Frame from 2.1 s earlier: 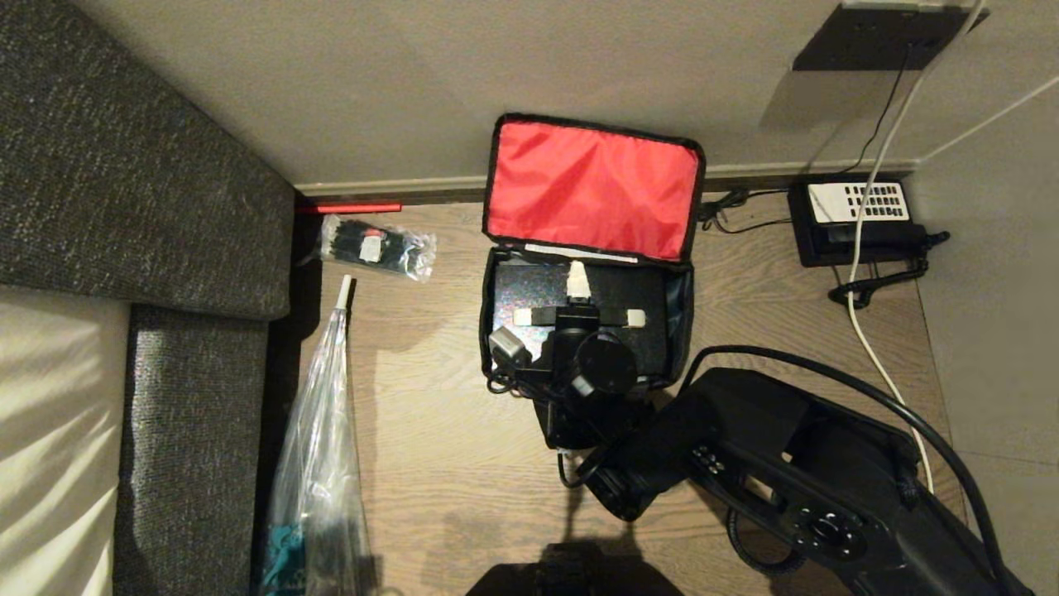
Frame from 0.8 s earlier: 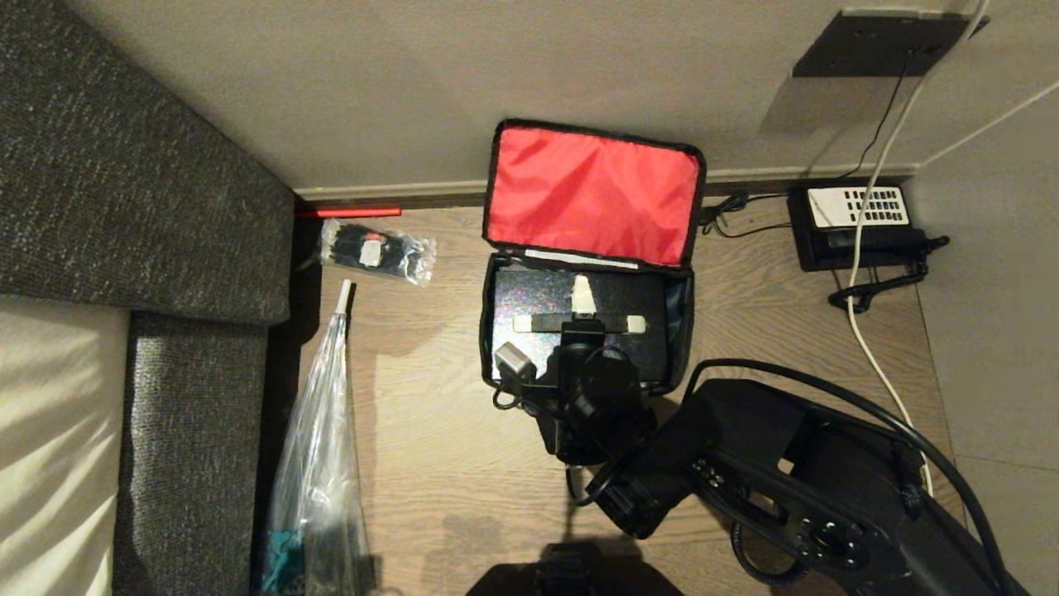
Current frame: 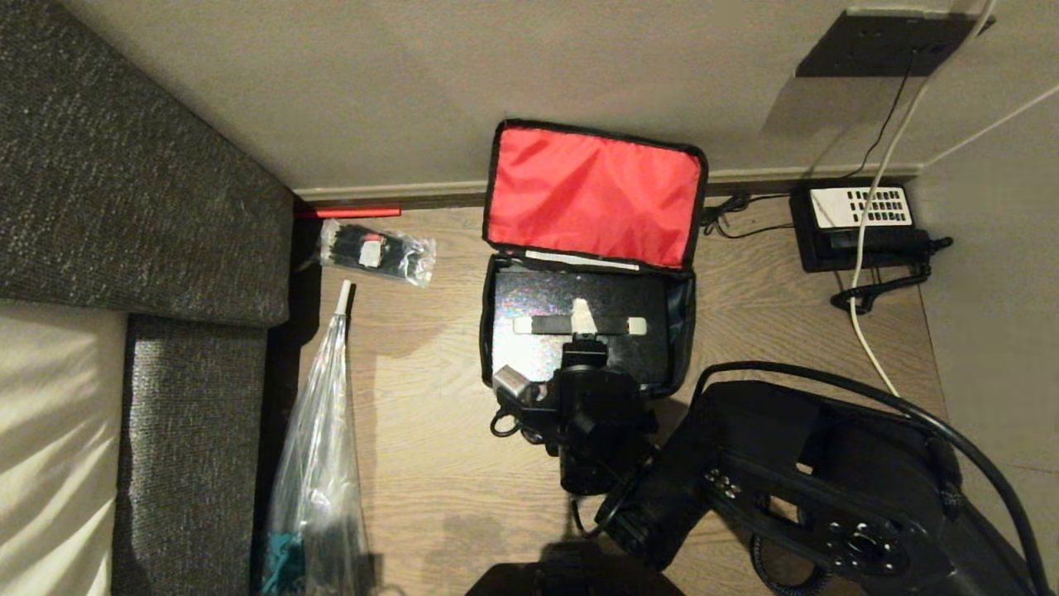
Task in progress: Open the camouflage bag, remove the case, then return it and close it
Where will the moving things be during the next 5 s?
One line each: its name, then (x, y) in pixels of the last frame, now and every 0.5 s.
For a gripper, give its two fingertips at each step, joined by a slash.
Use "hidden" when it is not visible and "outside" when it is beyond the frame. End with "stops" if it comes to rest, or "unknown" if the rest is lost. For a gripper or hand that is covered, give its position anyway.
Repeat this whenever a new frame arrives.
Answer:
camouflage bag with red-lined lid: (591, 265) (591, 265) (591, 265) (591, 265) (591, 265) (591, 265) (591, 265) (590, 268) (589, 278) (587, 286) (587, 286)
robot's right gripper: (571, 362)/(579, 312) (566, 354)/(577, 301) (571, 342)/(584, 286) (578, 336)/(587, 281) (582, 340)/(590, 286) (590, 335)/(600, 279) (594, 331)/(605, 274) (591, 329)/(603, 272) (591, 334)/(602, 278) (583, 340)/(595, 286) (578, 356)/(590, 305)

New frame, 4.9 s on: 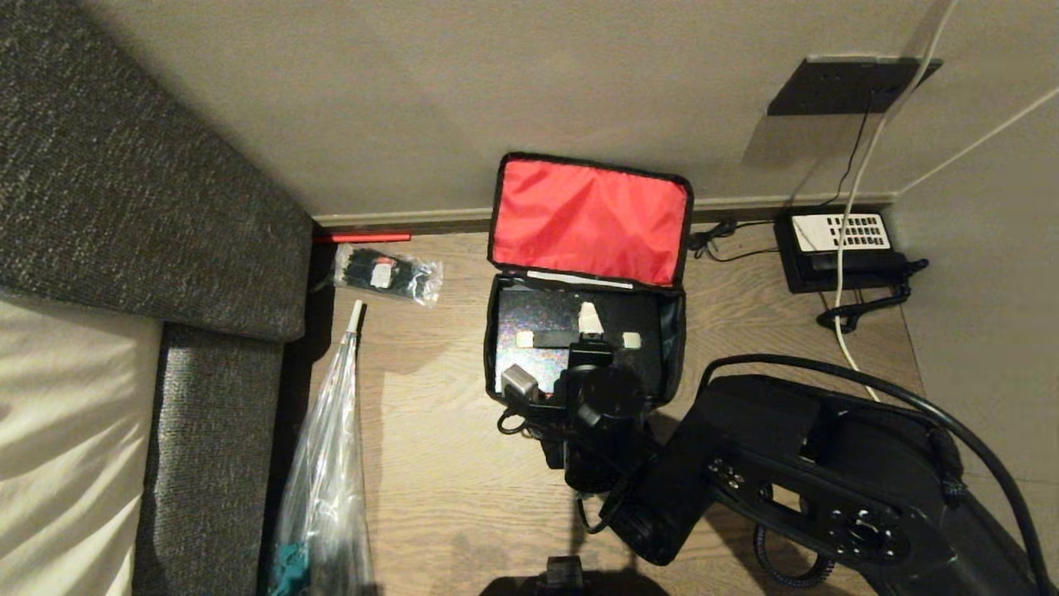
robot's right gripper: (579, 354)/(591, 302) (572, 354)/(584, 306) (579, 348)/(591, 301) (580, 342)/(593, 296) (577, 335)/(592, 290) (577, 324)/(594, 280) (575, 324)/(588, 280) (577, 322)/(589, 279) (579, 321)/(588, 288) (583, 310)/(584, 306) (582, 308)/(583, 305)

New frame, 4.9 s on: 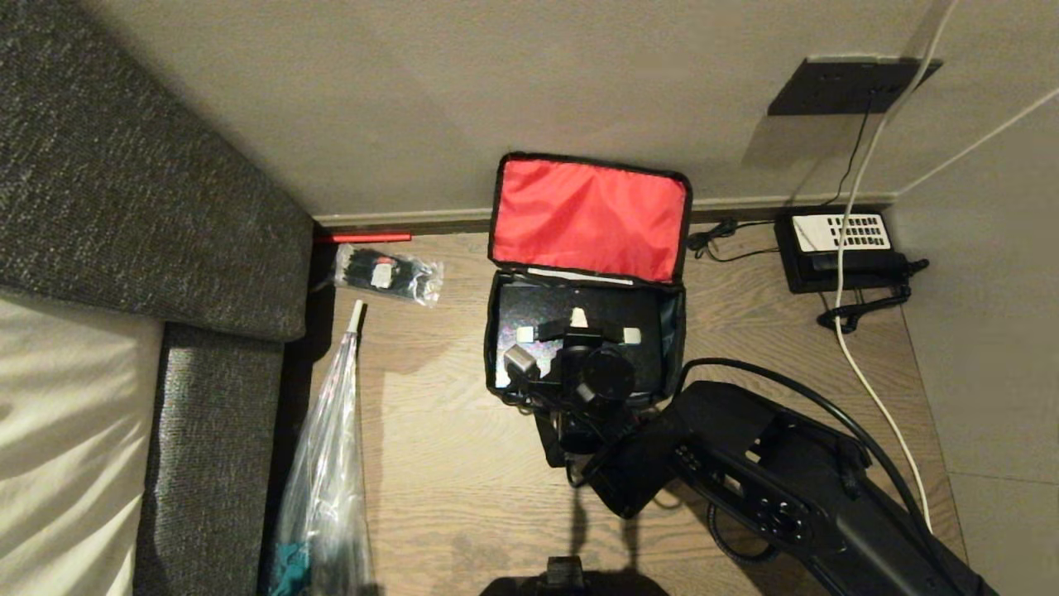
black case with handle: (579, 339) (584, 338) (582, 335) (575, 328) (566, 325) (573, 320) (576, 318) (574, 316) (579, 305) (565, 303) (541, 303)
camouflage bag with red-lined lid: (587, 286) (594, 284) (588, 281) (575, 280) (563, 281) (568, 281) (571, 278) (569, 280) (571, 275) (559, 275) (559, 282)
robot's right gripper: (582, 309)/(583, 305) (584, 304)/(585, 301) (571, 295)/(572, 291) (566, 285)/(567, 281) (561, 278)/(561, 274) (564, 275)/(564, 271) (568, 267)/(569, 263) (570, 263)/(571, 258) (577, 246)/(578, 241) (563, 240)/(564, 235) (536, 240)/(537, 234)

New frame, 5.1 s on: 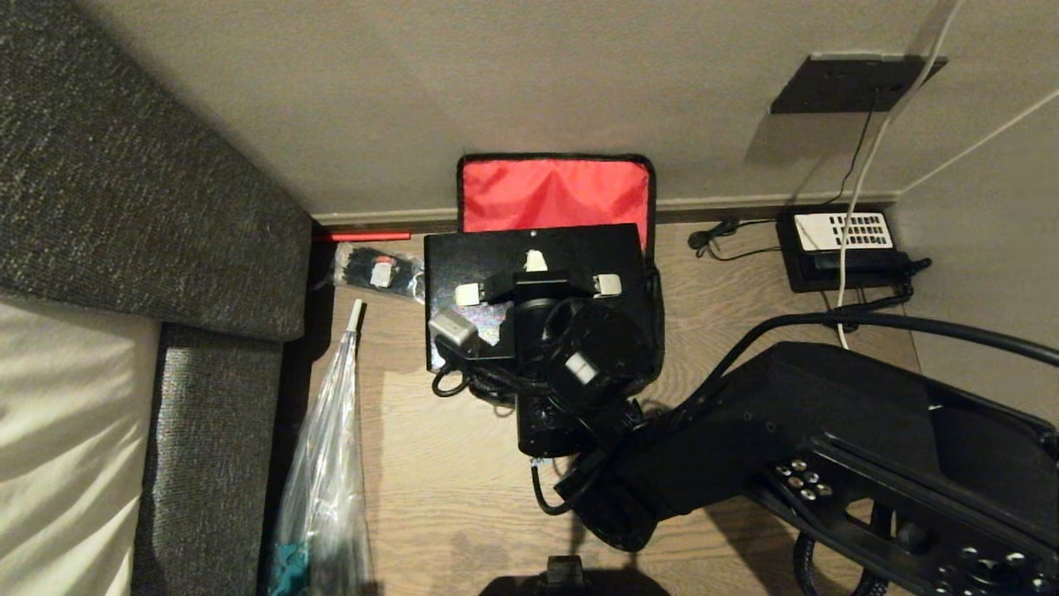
black case with handle: (538, 303) (561, 294) (603, 275) (649, 249) (701, 238) (751, 234) (772, 232) (788, 240) (798, 255) (780, 269) (766, 281)
robot's right gripper: (534, 240)/(535, 235) (543, 233)/(544, 227) (594, 207)/(595, 201) (670, 171)/(672, 164) (736, 151)/(739, 144) (787, 148)/(790, 141) (822, 149)/(825, 142) (848, 156)/(852, 150) (861, 170)/(865, 165) (837, 198)/(840, 193) (809, 221)/(812, 217)

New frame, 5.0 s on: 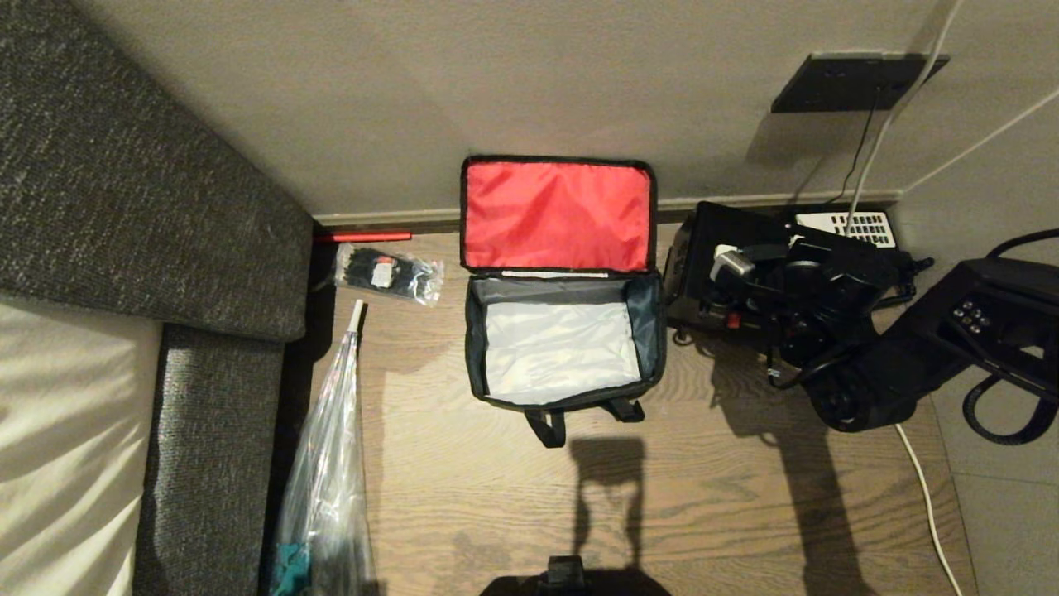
black case with handle: (766, 281) (762, 295) (761, 304) stops
robot's right gripper: (809, 221)/(812, 217) (802, 241)/(805, 236) (794, 267)/(813, 239) (812, 246)/(835, 219) (888, 232)/(889, 230) (991, 323)/(994, 322) outside outside outside stops

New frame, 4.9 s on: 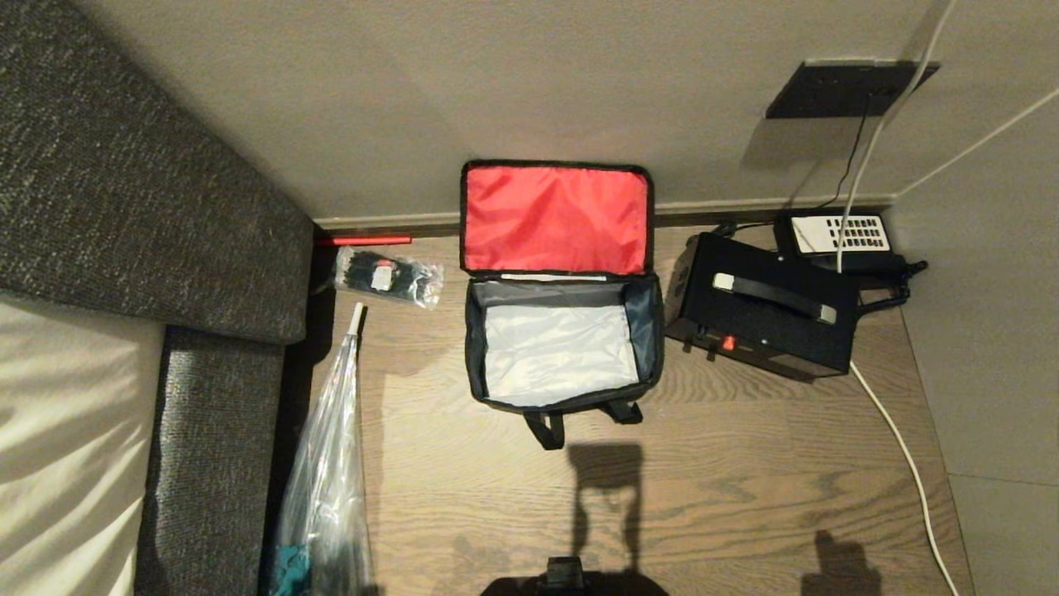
robot's right gripper: outside outside outside outside outside outside outside outside (1000, 383)/(1002, 382) (769, 308)/(779, 302) (756, 349)/(791, 313)

